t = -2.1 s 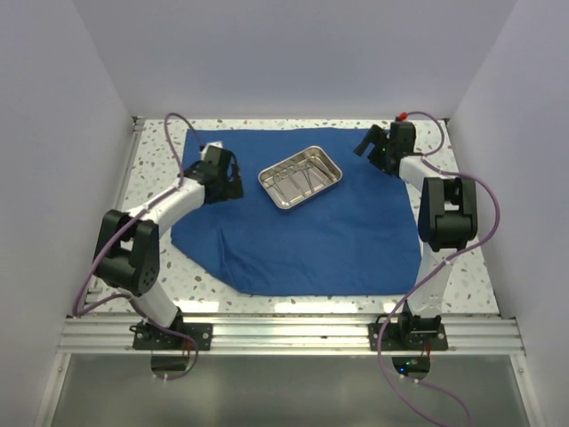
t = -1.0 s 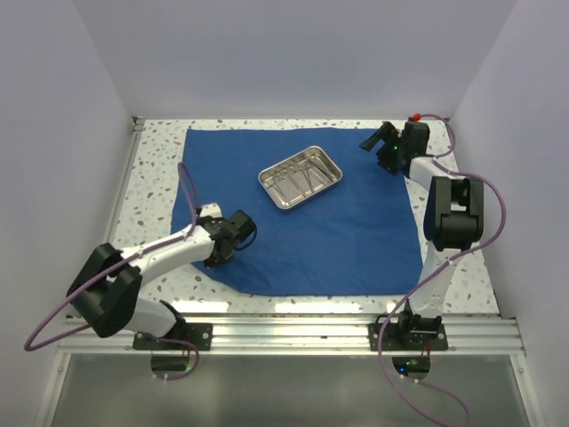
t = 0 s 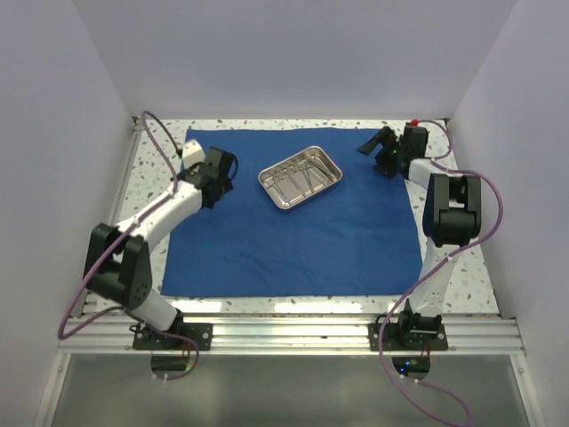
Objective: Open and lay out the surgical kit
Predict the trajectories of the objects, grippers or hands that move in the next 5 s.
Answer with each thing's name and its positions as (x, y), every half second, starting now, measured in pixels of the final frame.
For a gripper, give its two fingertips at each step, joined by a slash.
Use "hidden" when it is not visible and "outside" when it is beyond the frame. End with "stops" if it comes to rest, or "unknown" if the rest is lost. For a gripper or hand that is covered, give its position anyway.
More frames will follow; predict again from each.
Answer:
robot's left gripper: (191, 201)/(217, 187) (171, 174)/(190, 163) (186, 160)/(196, 153) (193, 155)/(193, 155) (194, 154)/(194, 154) (191, 154)/(191, 154) (174, 165)/(189, 153) (186, 141)/(212, 130) (241, 180)/(268, 177) (267, 201)/(283, 201) (267, 195)/(267, 195)
robot's right gripper: (359, 150)/(374, 167) (385, 155)/(405, 172) (392, 154)/(411, 171) (392, 162)/(397, 166) (395, 165)/(395, 165) (400, 166)/(401, 166) (394, 148)/(408, 165) (413, 154)/(430, 175) (419, 166)/(438, 189) (415, 175)/(435, 198) (411, 178)/(431, 200)

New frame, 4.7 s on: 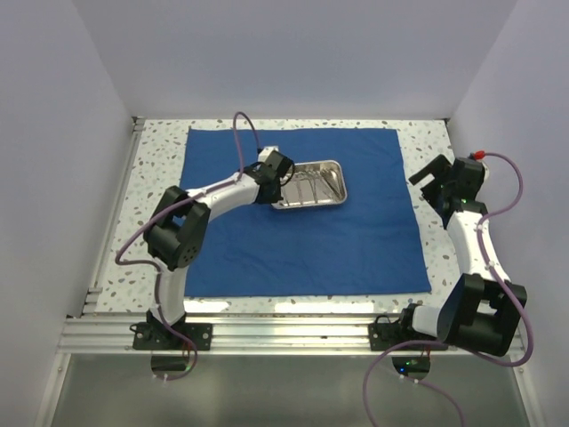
steel instrument tray: (308, 184) (278, 165) (249, 150) (229, 146) (221, 150) stops
small steel forceps: (299, 184) (270, 165) (242, 151) (222, 148) (214, 151) (212, 152) (212, 152) (212, 154) (210, 158) stops
long steel forceps: (314, 184) (287, 164) (262, 150) (244, 147) (236, 150) stops
robot's left gripper: (270, 199)/(270, 199) (248, 186)/(248, 186) (206, 156)/(206, 156) (189, 158)/(189, 158) (152, 147)/(181, 145) (198, 145)/(223, 144) (209, 152)/(223, 151) (210, 150)/(210, 150) (208, 156)/(208, 156) (204, 144)/(204, 144) (195, 152)/(217, 154)

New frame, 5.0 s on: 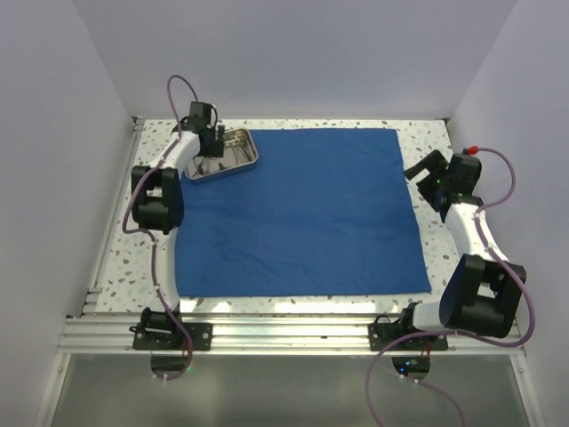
small steel forceps: (209, 159) (209, 159) (208, 162) (207, 165) (207, 165) (208, 163) (210, 162) (211, 162) (217, 159) (225, 157) (253, 184)
robot's left gripper: (195, 154)/(217, 156) (208, 155)/(215, 156) (210, 156)/(210, 156) (206, 155)/(206, 155) (195, 154)/(216, 154) (209, 156)/(213, 156) (211, 151)/(211, 151) (209, 154)/(209, 154) (205, 136)/(205, 136) (227, 147)/(227, 147) (258, 177)/(258, 177)

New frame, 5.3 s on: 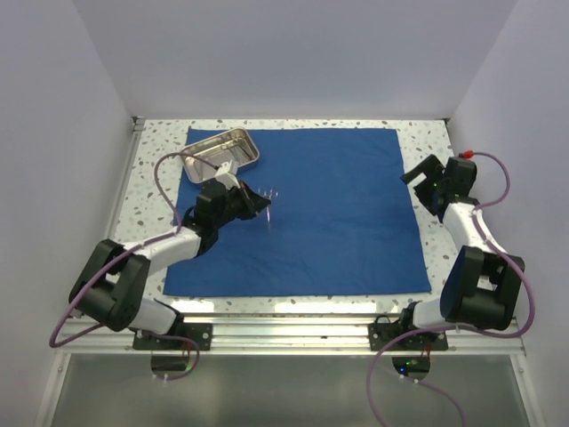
small steel forceps: (269, 205) (279, 218) (313, 208) (331, 205) (345, 203) (354, 204) (360, 209) (364, 219) (367, 226) stops
robot's left gripper: (269, 201)/(269, 201) (281, 212)/(281, 212) (317, 204)/(317, 204) (329, 200)/(329, 200) (335, 195)/(335, 195) (359, 201)/(359, 201) (356, 204)/(359, 199) (313, 181)/(333, 180) (271, 186)/(295, 186) (257, 180)/(282, 180) (221, 136)/(245, 132)
robot's right gripper: (402, 177)/(421, 199) (349, 169)/(370, 177) (349, 177)/(367, 189) (338, 197)/(346, 202) (338, 210)/(347, 216) (347, 213)/(353, 216) (353, 216)/(354, 216) (357, 222)/(358, 222) (359, 231)/(384, 240) (372, 213)/(402, 224) (362, 206)/(391, 216)

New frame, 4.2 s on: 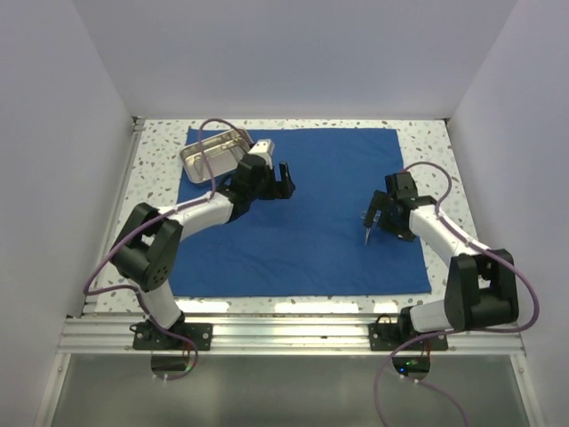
long steel forceps: (234, 152) (234, 152) (234, 152) (234, 152) (234, 151) (234, 150) (232, 151) (228, 154) (243, 154) (276, 155) (318, 184)
robot's left gripper: (270, 186)/(293, 186) (229, 150)/(255, 147) (220, 153)/(242, 150) (224, 145)/(233, 144) (227, 143)/(227, 143) (224, 143)/(231, 142) (228, 144)/(228, 144) (221, 142)/(221, 142) (217, 121)/(217, 121) (267, 116)/(267, 116) (332, 168)/(332, 168)
robot's right gripper: (369, 226)/(398, 236) (367, 201)/(397, 212) (362, 209)/(390, 218) (360, 209)/(388, 217) (359, 210)/(388, 218) (360, 210)/(389, 218) (360, 210)/(389, 218) (361, 210)/(390, 218) (360, 210)/(389, 219) (369, 205)/(399, 214) (389, 201)/(420, 215)

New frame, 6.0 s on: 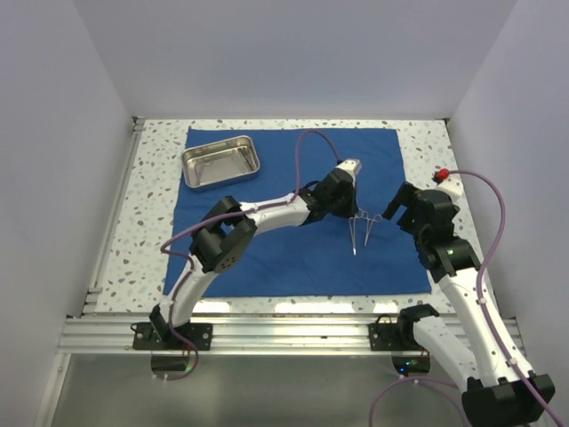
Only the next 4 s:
robot's left gripper: (357, 210)/(357, 210) (363, 214)/(363, 214) (350, 205)/(372, 210) (264, 117)/(290, 117) (213, 145)/(233, 144) (195, 156)/(217, 155) (193, 168)/(213, 166) (207, 166)/(209, 165) (209, 166)/(209, 166)
robot's right gripper: (391, 204)/(422, 218) (391, 204)/(422, 218) (390, 206)/(420, 220) (386, 209)/(417, 223) (377, 212)/(407, 224) stops

